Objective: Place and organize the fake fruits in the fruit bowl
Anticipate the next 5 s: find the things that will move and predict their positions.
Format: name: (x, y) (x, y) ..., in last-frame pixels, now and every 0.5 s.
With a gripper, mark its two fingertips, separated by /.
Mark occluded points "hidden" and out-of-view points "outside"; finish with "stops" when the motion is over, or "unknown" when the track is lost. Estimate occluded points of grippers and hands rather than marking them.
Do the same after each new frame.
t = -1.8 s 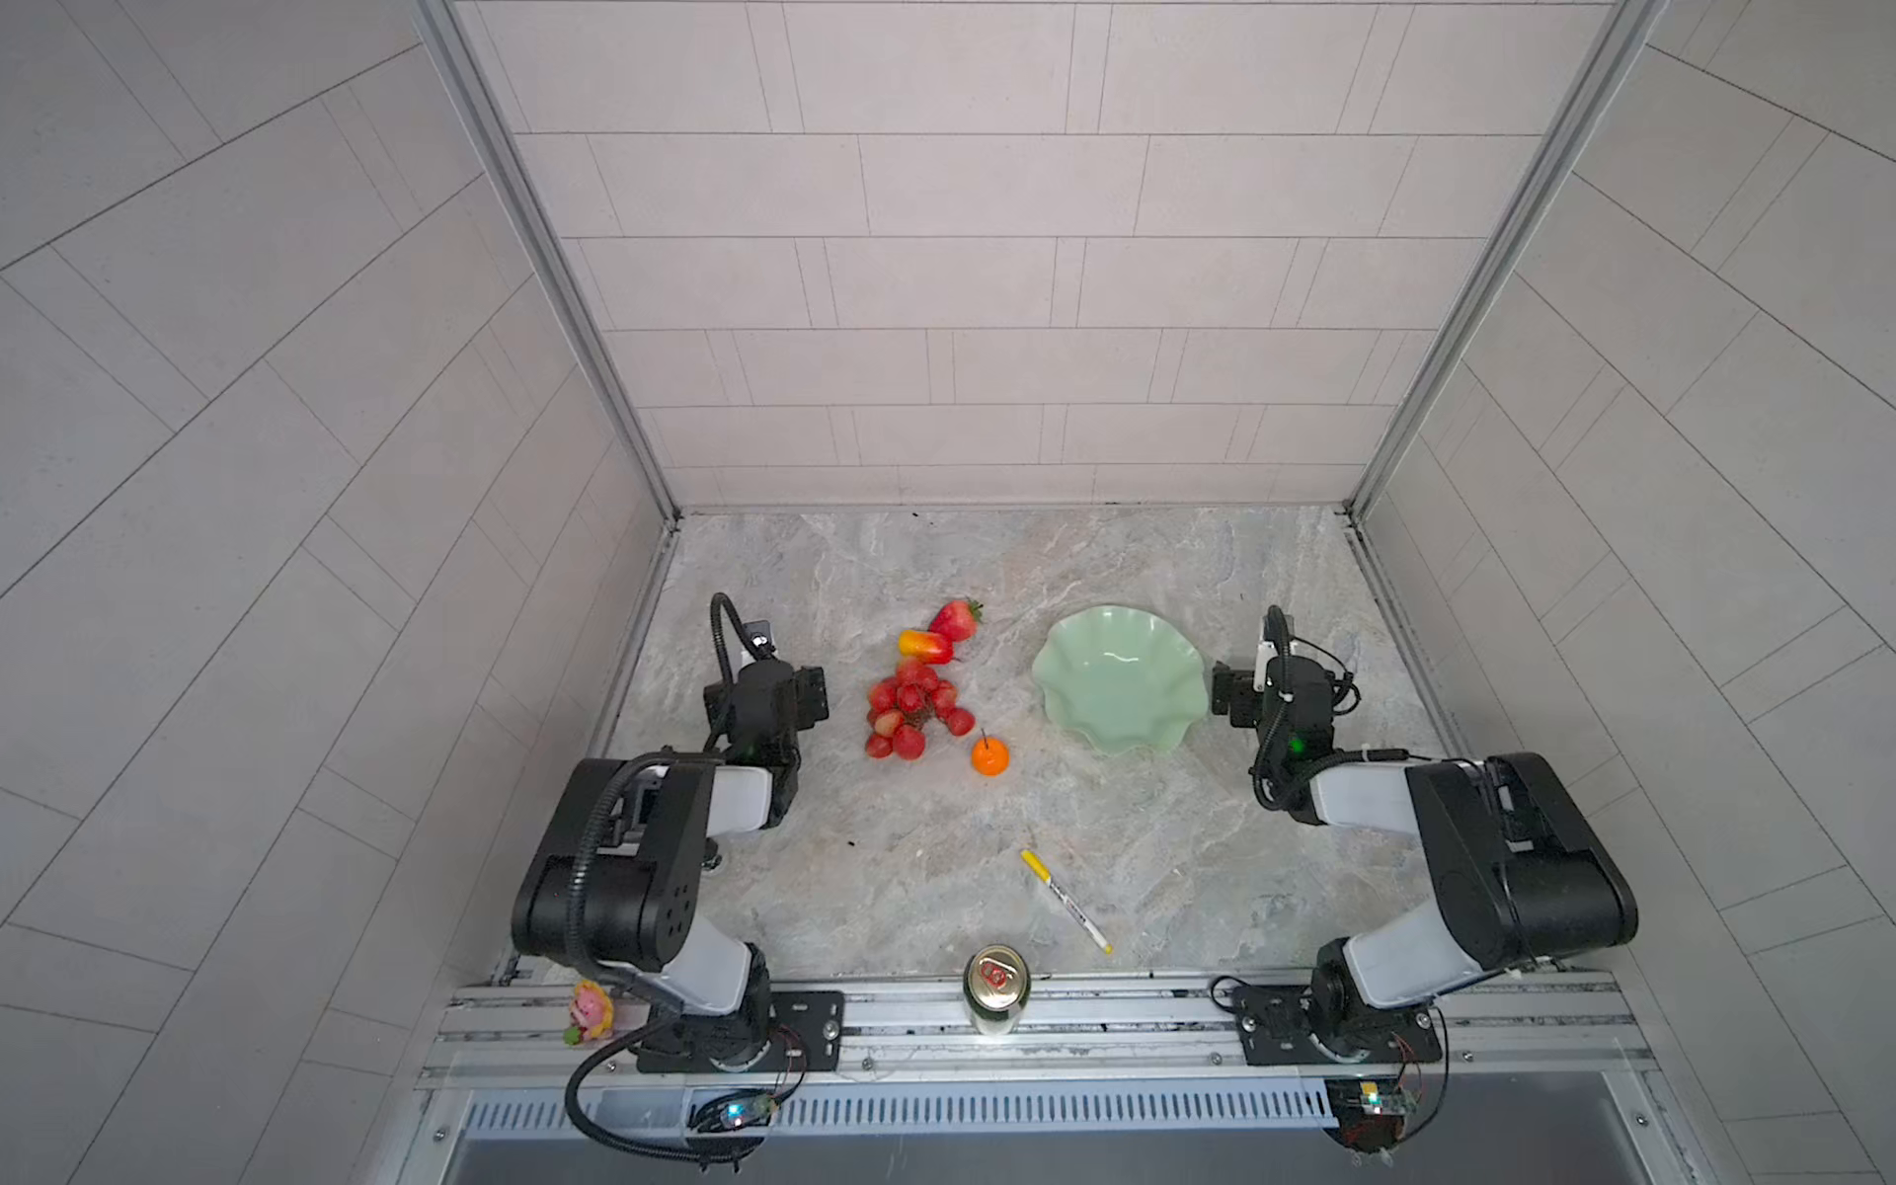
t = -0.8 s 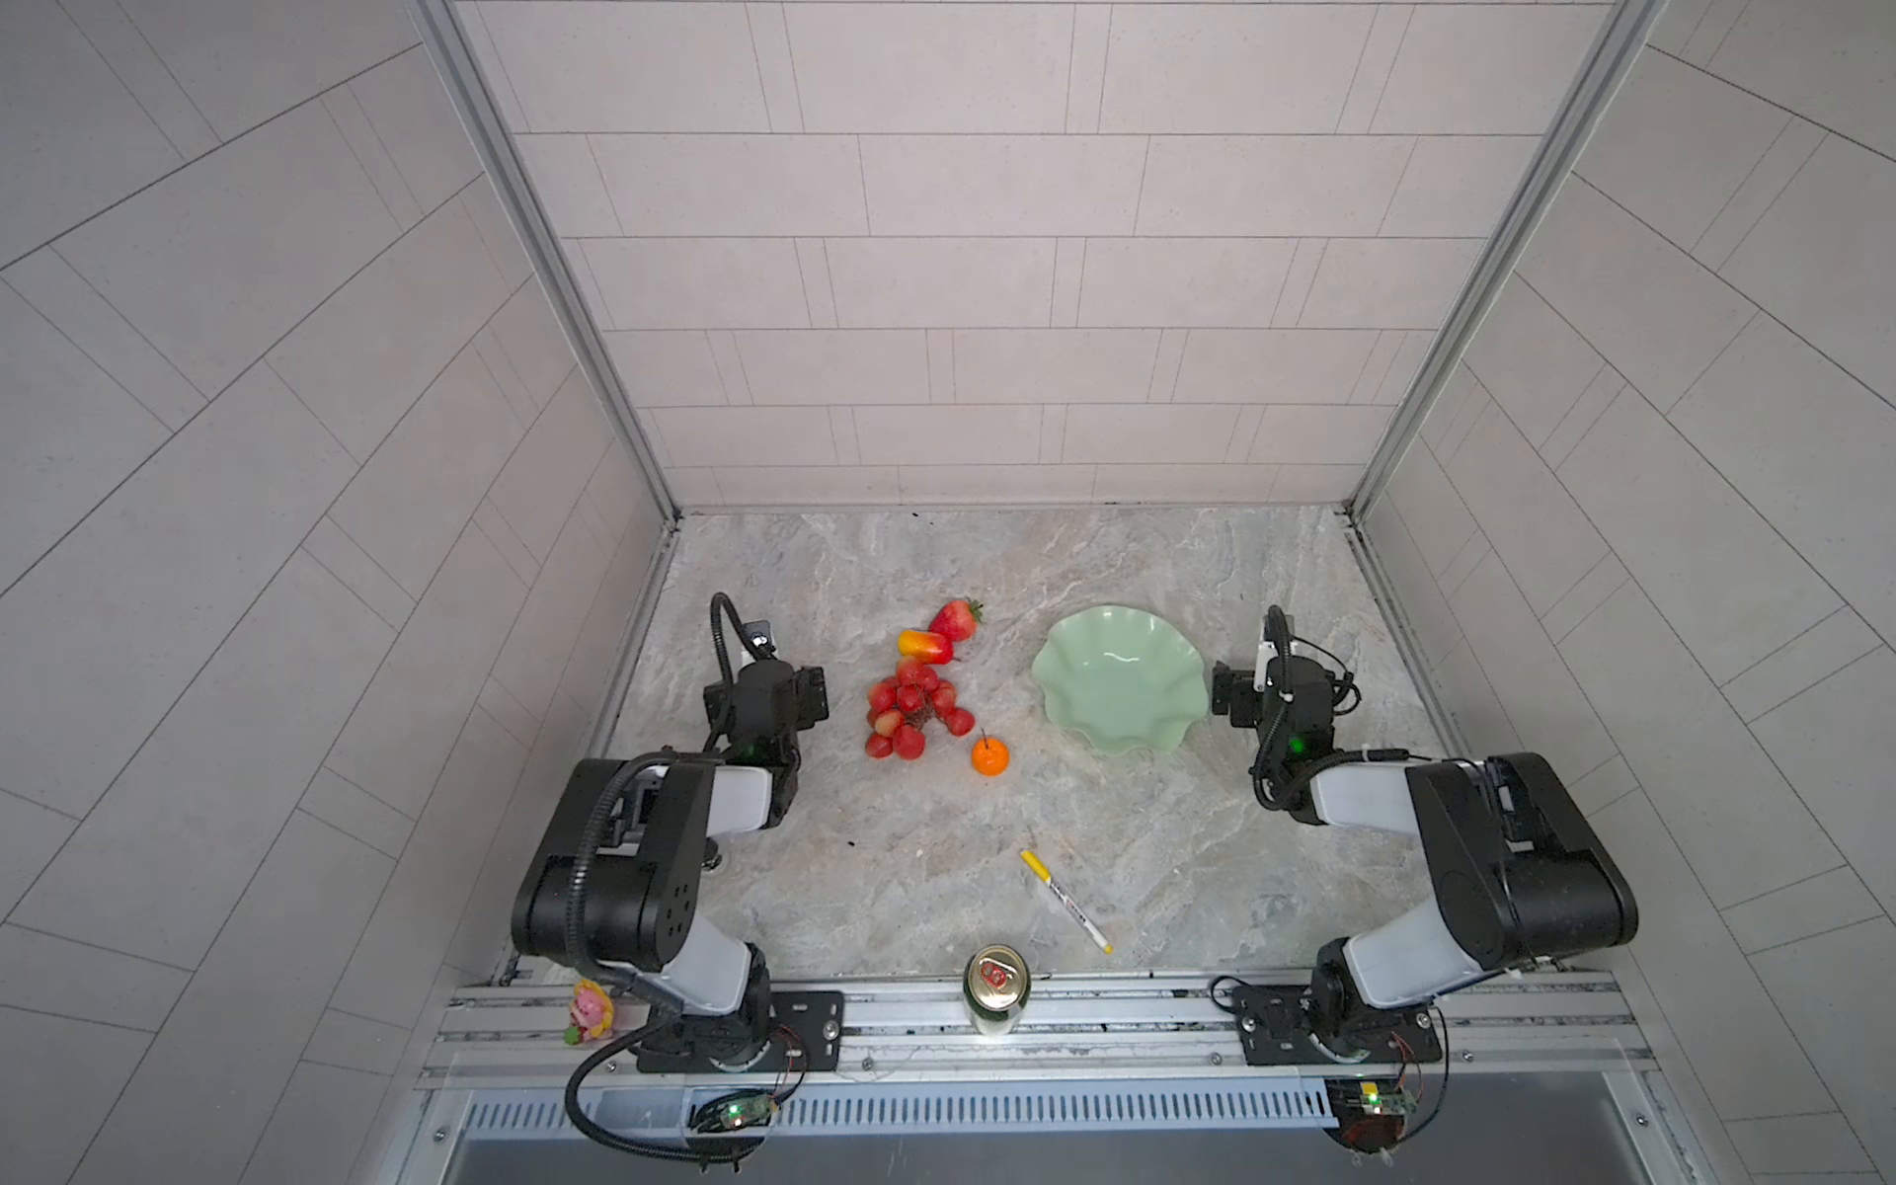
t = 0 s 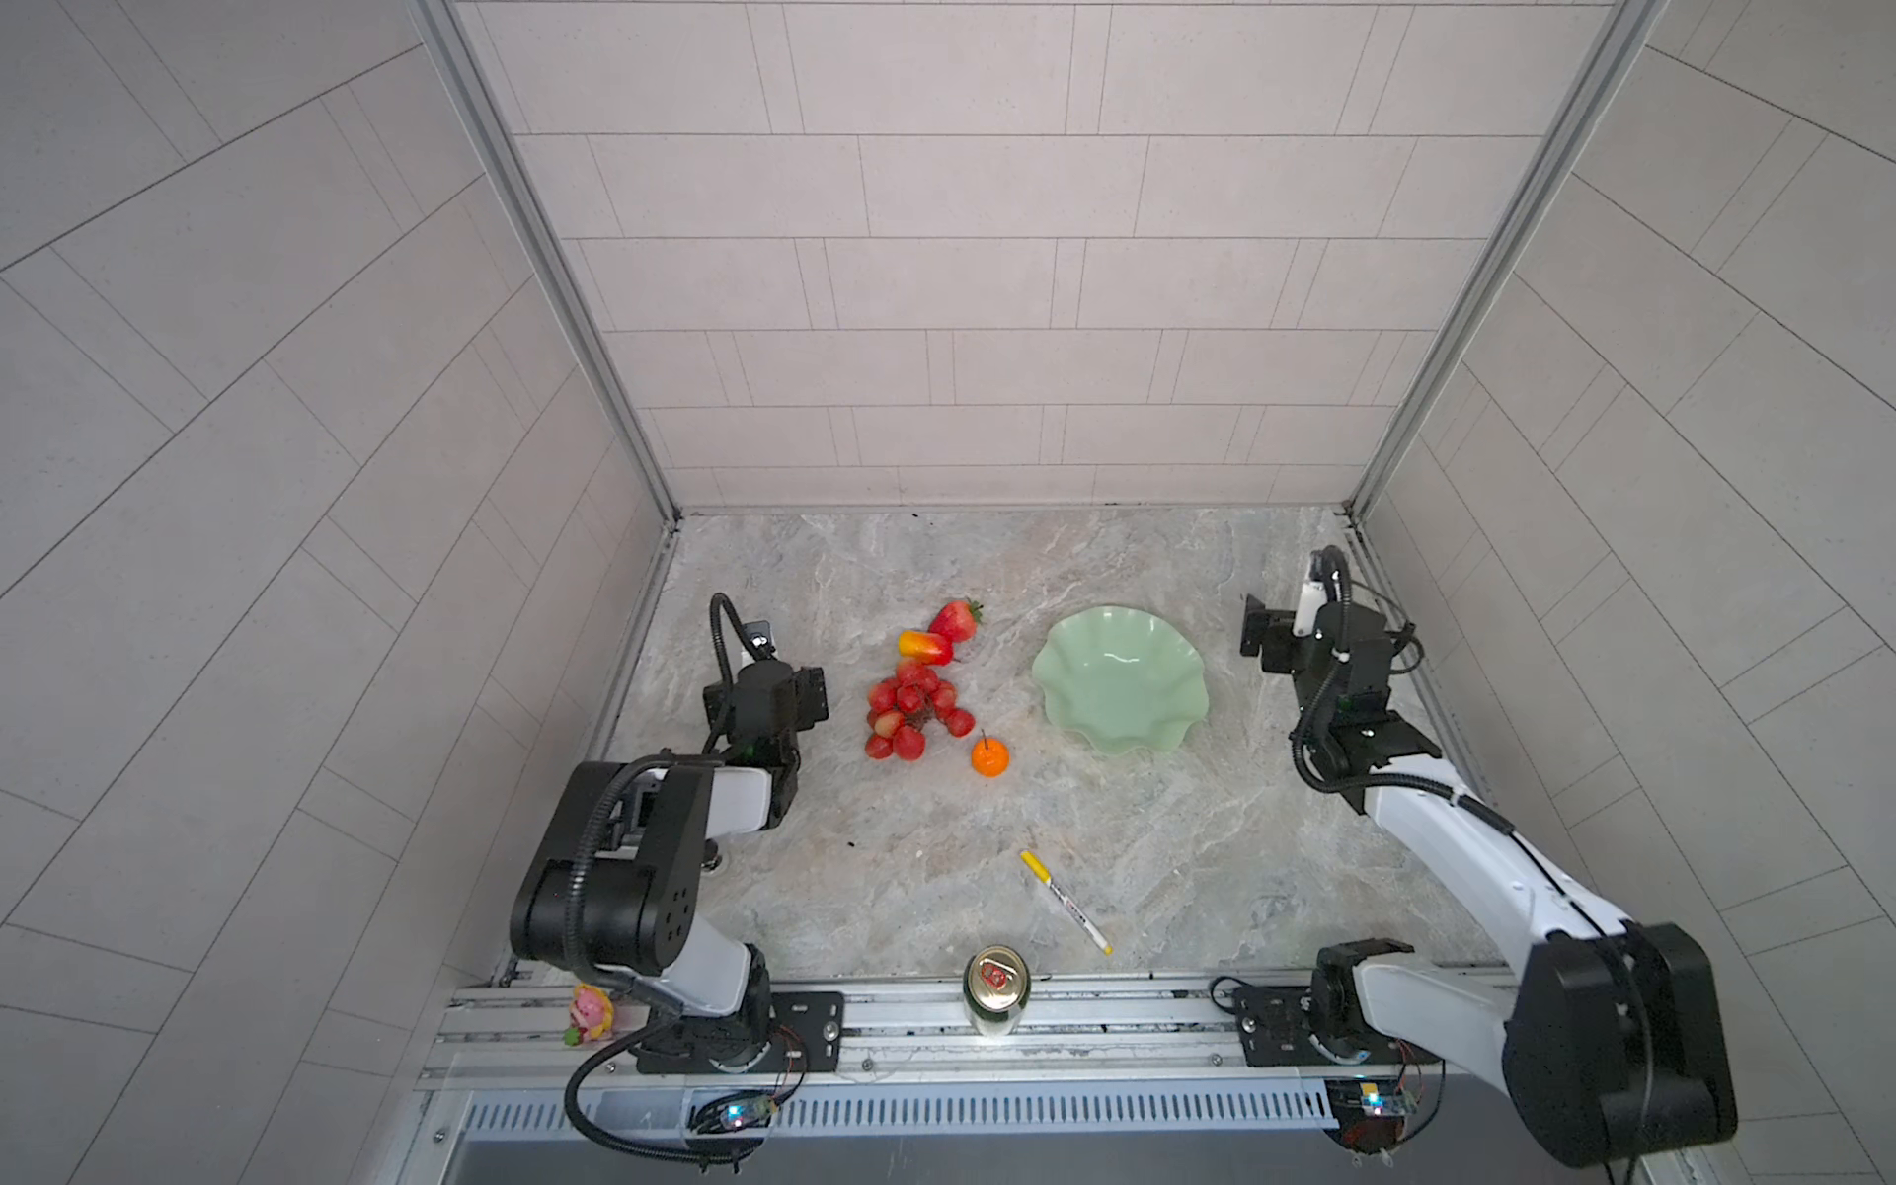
bunch of red lychees: (915, 708) (915, 708) (915, 708) (915, 708) (917, 711) (954, 671) (1079, 632) (1108, 660) (1110, 675) (1114, 675) hidden
left gripper: (726, 693)/(815, 687) (702, 623)/(805, 615) (705, 648)/(812, 645) (708, 664)/(815, 664) stops
right gripper: (1250, 625)/(1354, 634) (1077, 630)/(1185, 597) (948, 696)/(1032, 647) (921, 726)/(979, 683) (925, 725)/(963, 696) (971, 685)/(997, 667) (1096, 642)/(1119, 631) (1120, 664)/(1143, 655) (1109, 677)/(1156, 662) (1050, 693)/(1140, 659) (978, 740)/(1063, 696)

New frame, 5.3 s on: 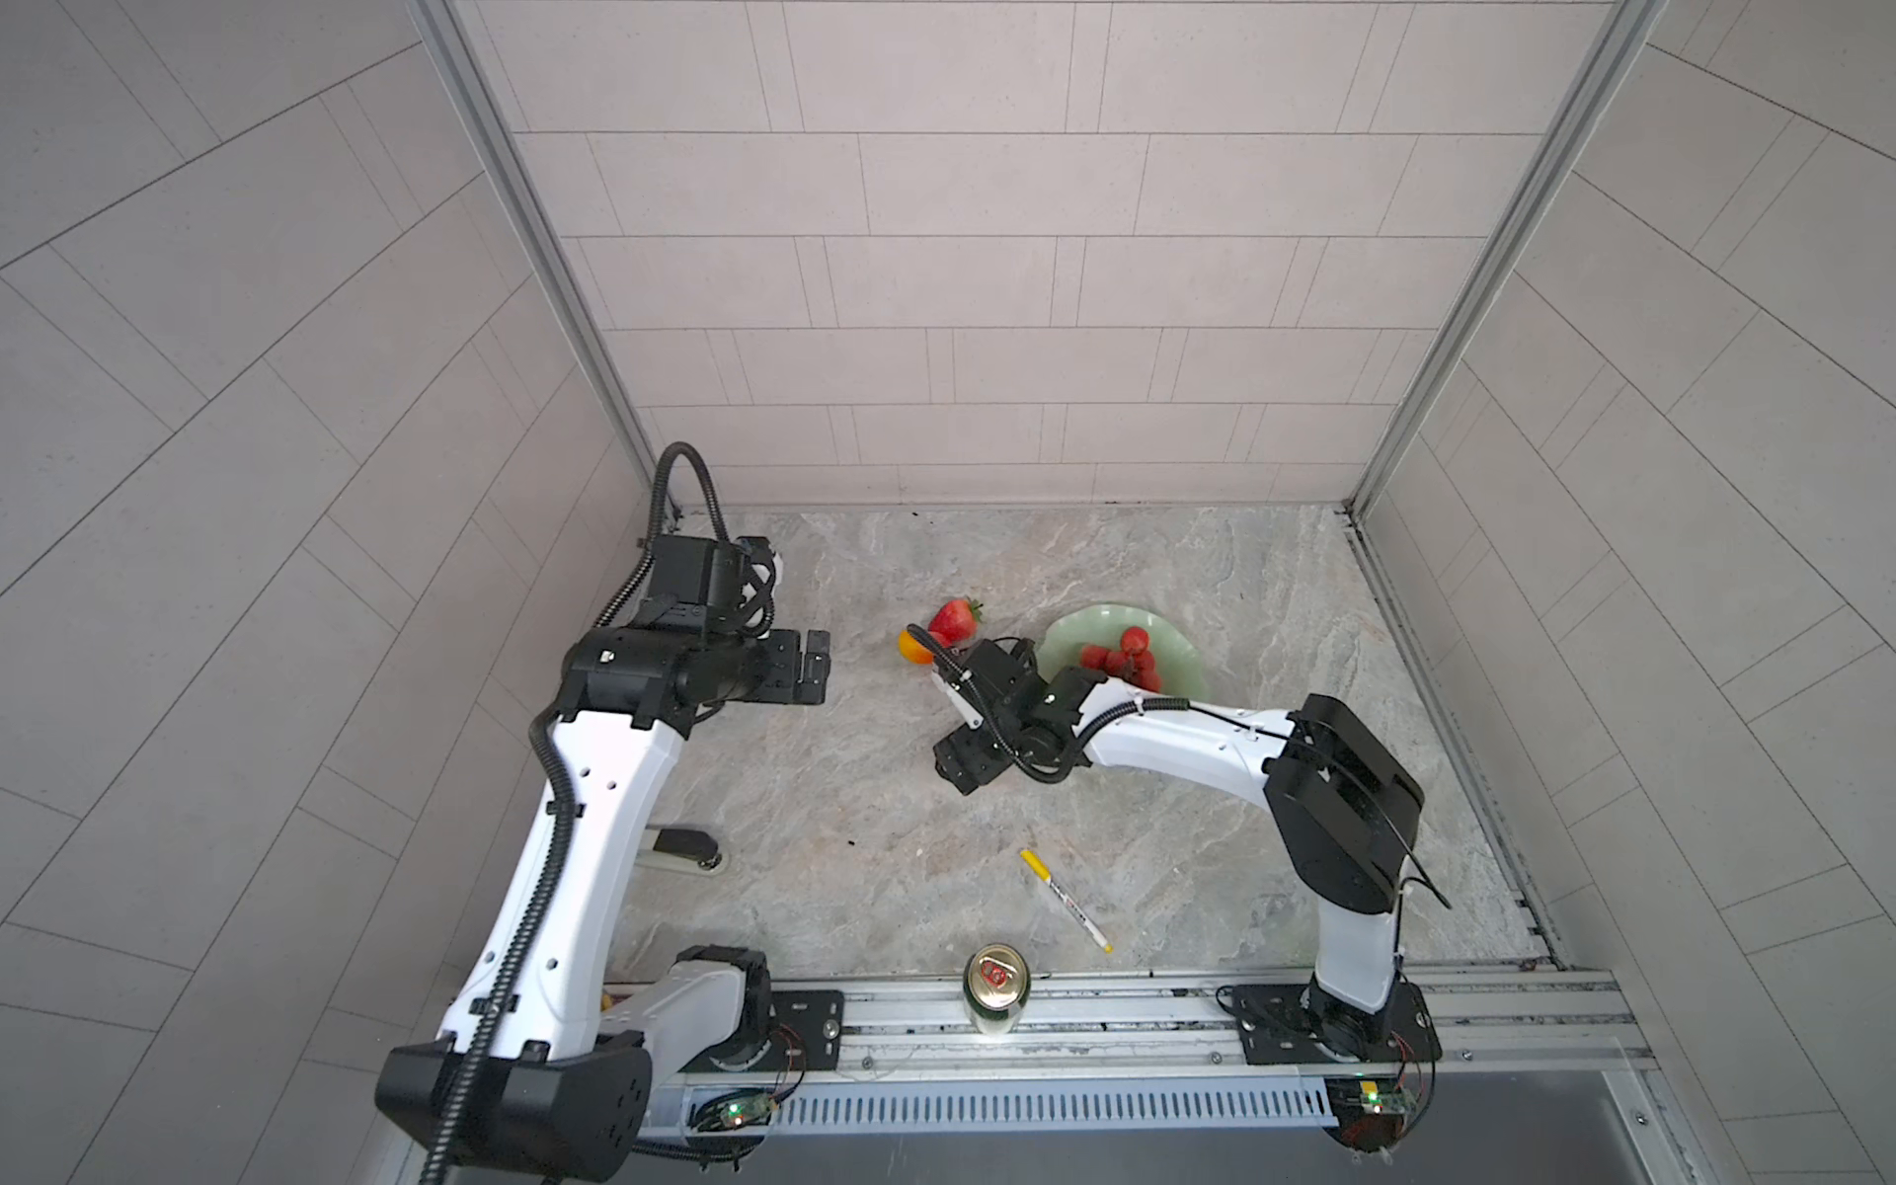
right gripper: (960, 770)/(1037, 726) (969, 768)/(1020, 736) (977, 770)/(1012, 743) (1009, 749)/(1044, 723) (1122, 673)/(1158, 652) (1165, 660)/(1206, 647) (1094, 645)/(1150, 622) (1023, 629)/(1094, 597) (947, 625)/(1026, 587) (917, 655)/(968, 618) (913, 675)/(939, 640)

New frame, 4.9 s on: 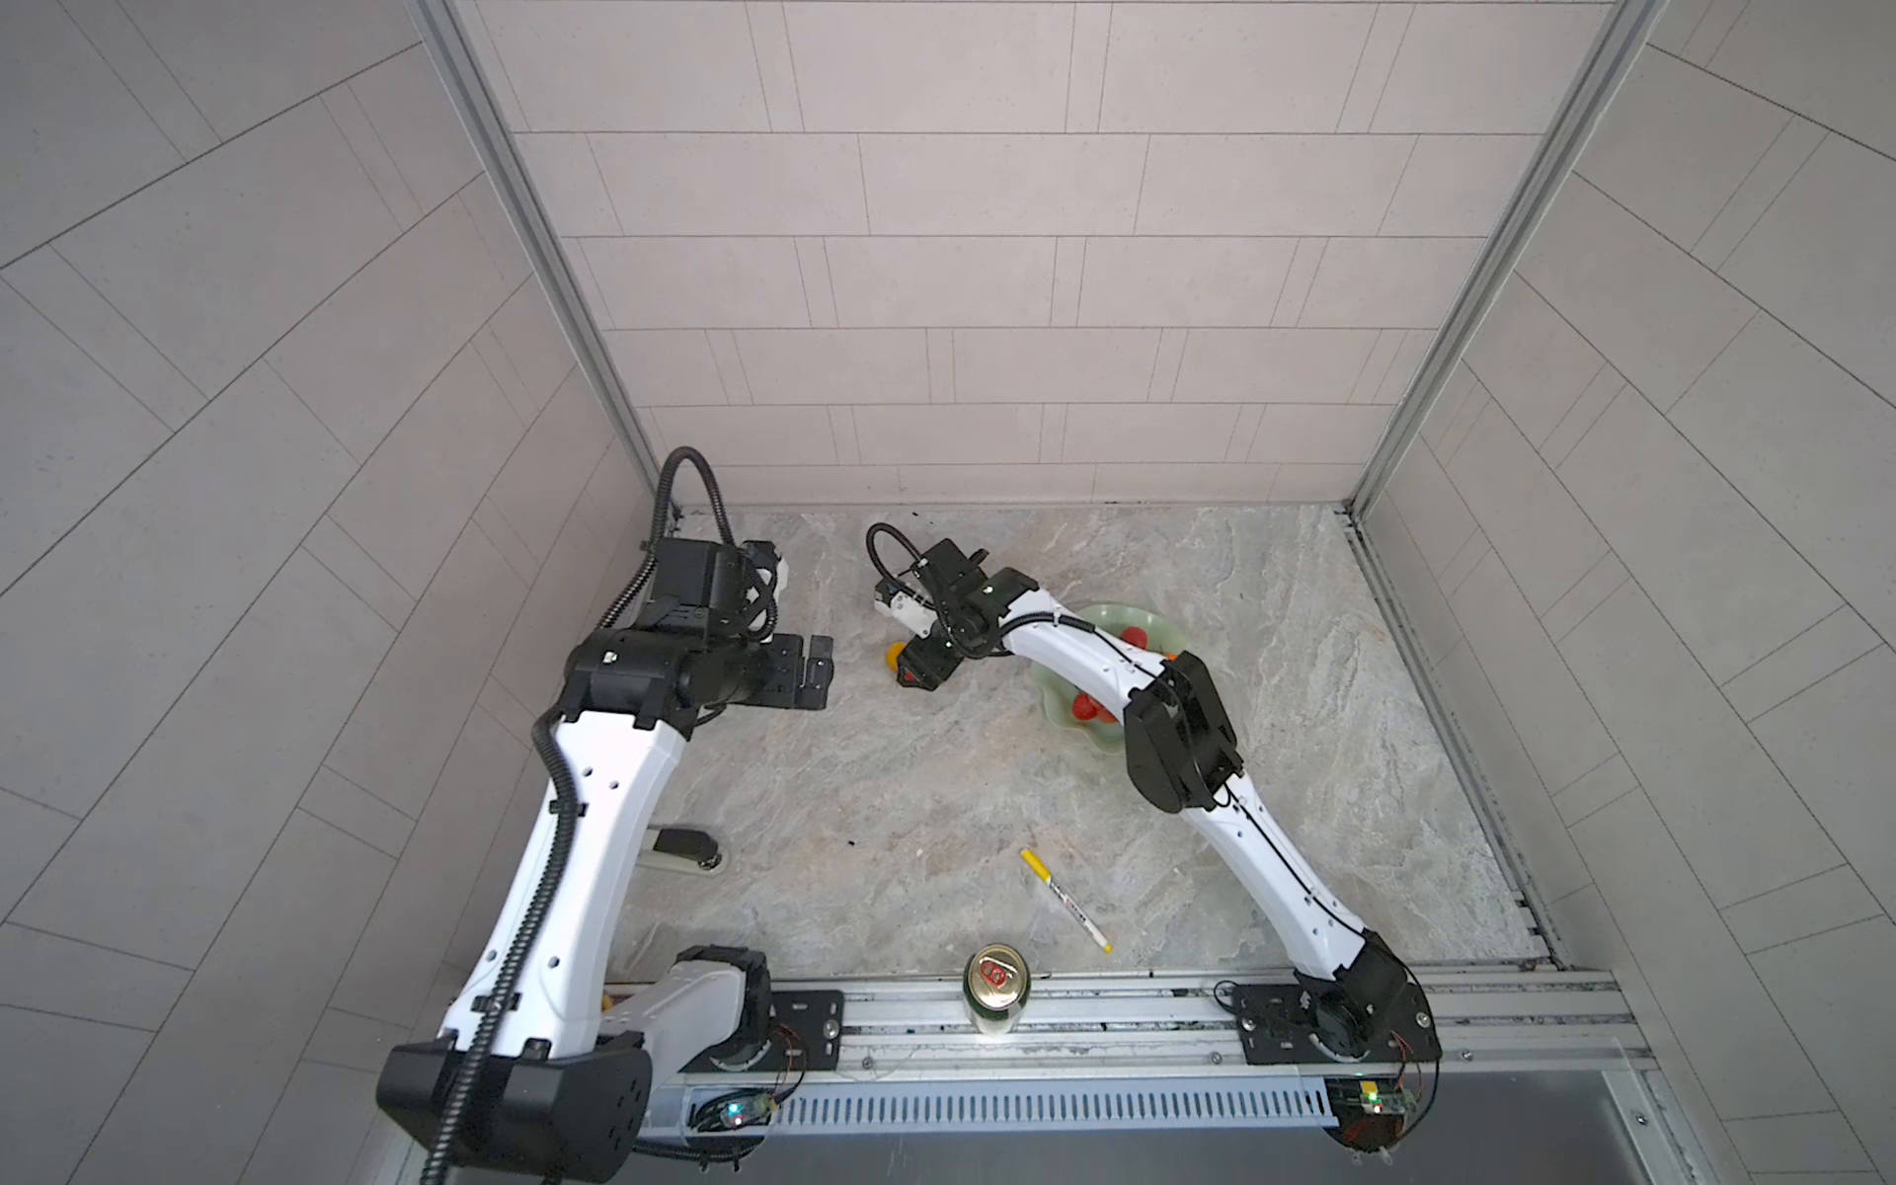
yellow-red mango: (910, 658) (918, 652) (967, 634) (1031, 658) hidden hidden hidden hidden (1063, 675) stops
right gripper: (913, 675)/(939, 640) (925, 668)/(949, 635) (976, 655)/(1001, 619) (1034, 680)/(1061, 645) (1049, 687)/(1075, 655) (1049, 693)/(1075, 658) (1046, 696)/(1081, 655) (1030, 690)/(1073, 647) (966, 661)/(1036, 615) (954, 647)/(1016, 606) (942, 634)/(995, 598)

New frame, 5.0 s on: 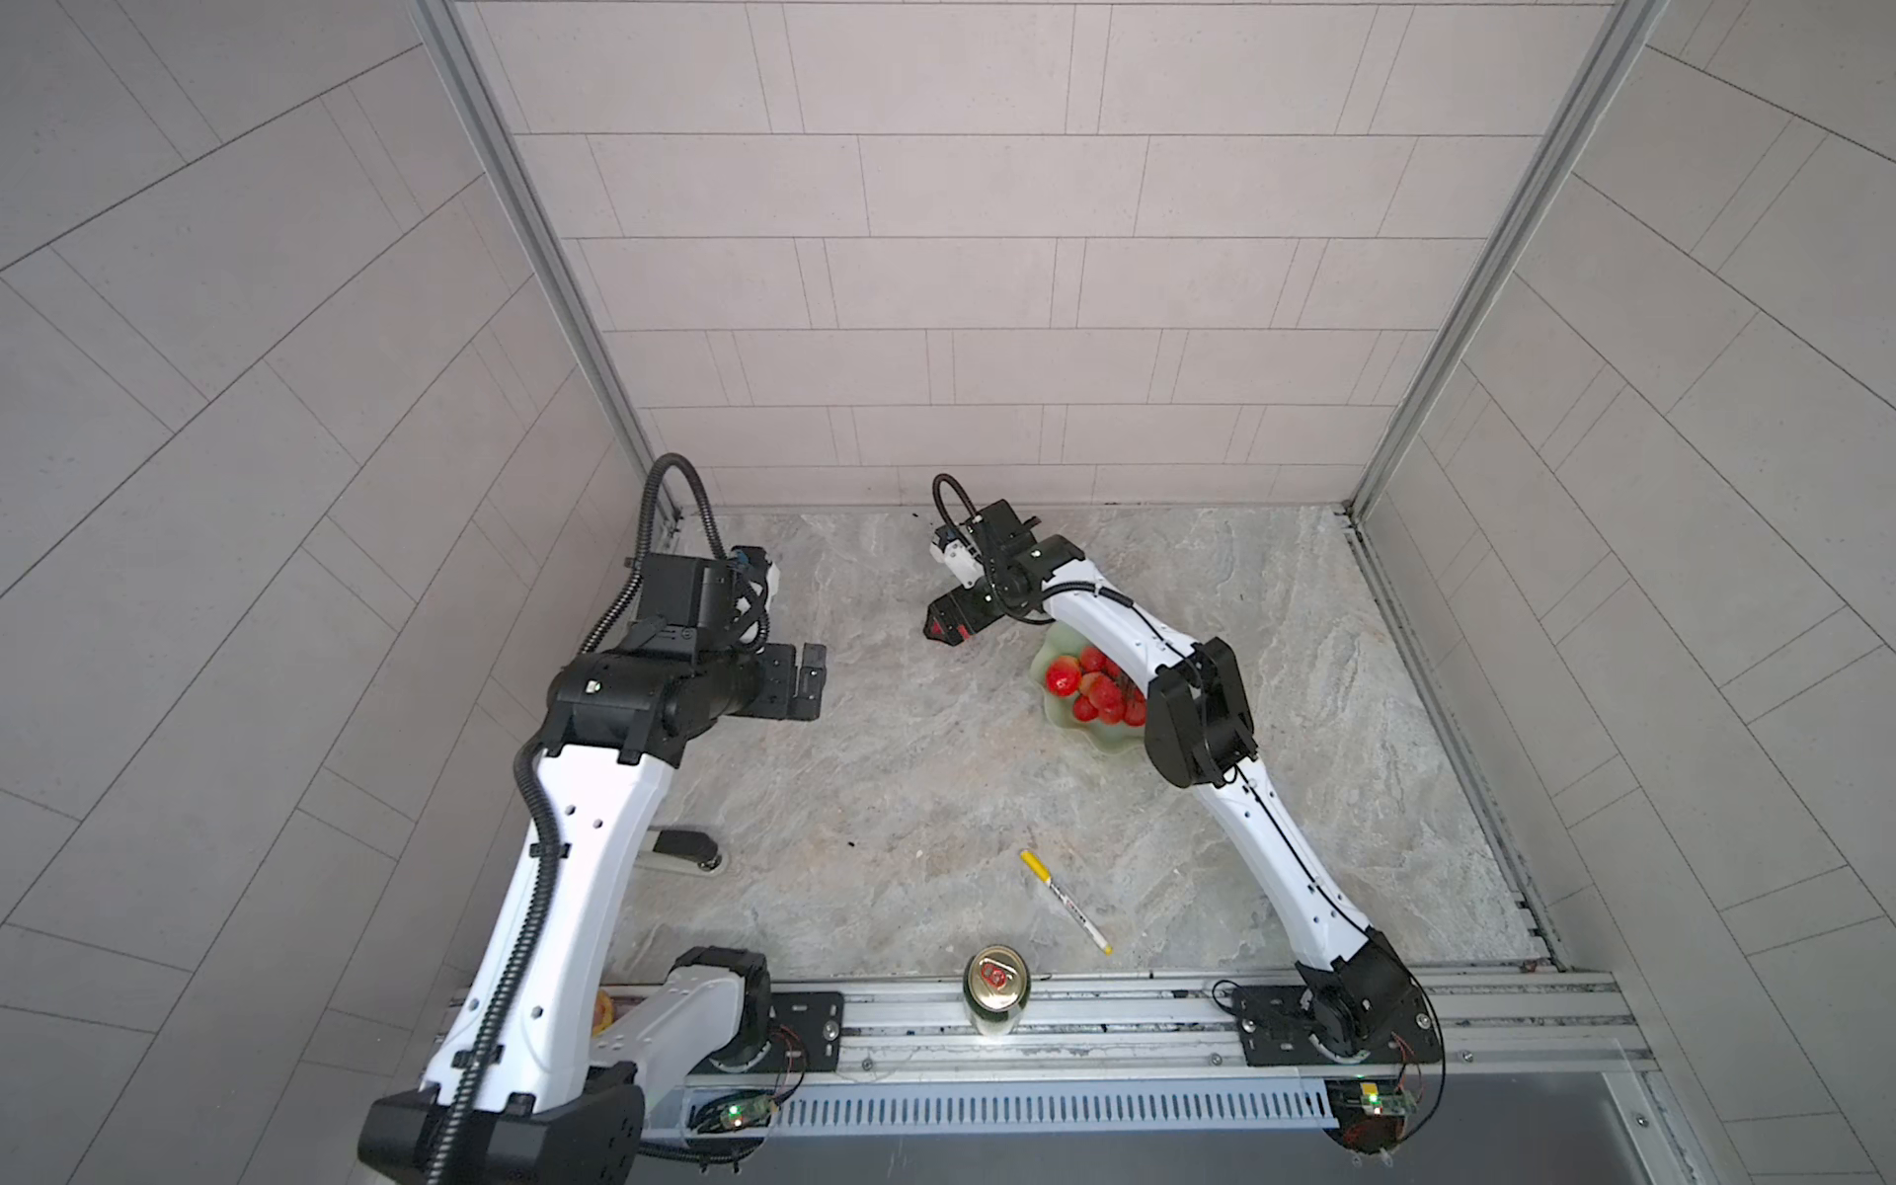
large red strawberry: (954, 619) (956, 623) (1017, 627) (1111, 661) (1141, 693) (1152, 710) stops
right gripper: (942, 634)/(995, 598) (955, 638)/(985, 607) (1027, 645)/(1048, 612) (1124, 685)/(1144, 647) (1148, 716)/(1167, 678) (1153, 732)/(1173, 696) (1144, 731)/(1192, 692) (1168, 717)/(1242, 687) (1214, 697)/(1303, 687) (1247, 681)/(1347, 688) (1235, 682)/(1332, 690)

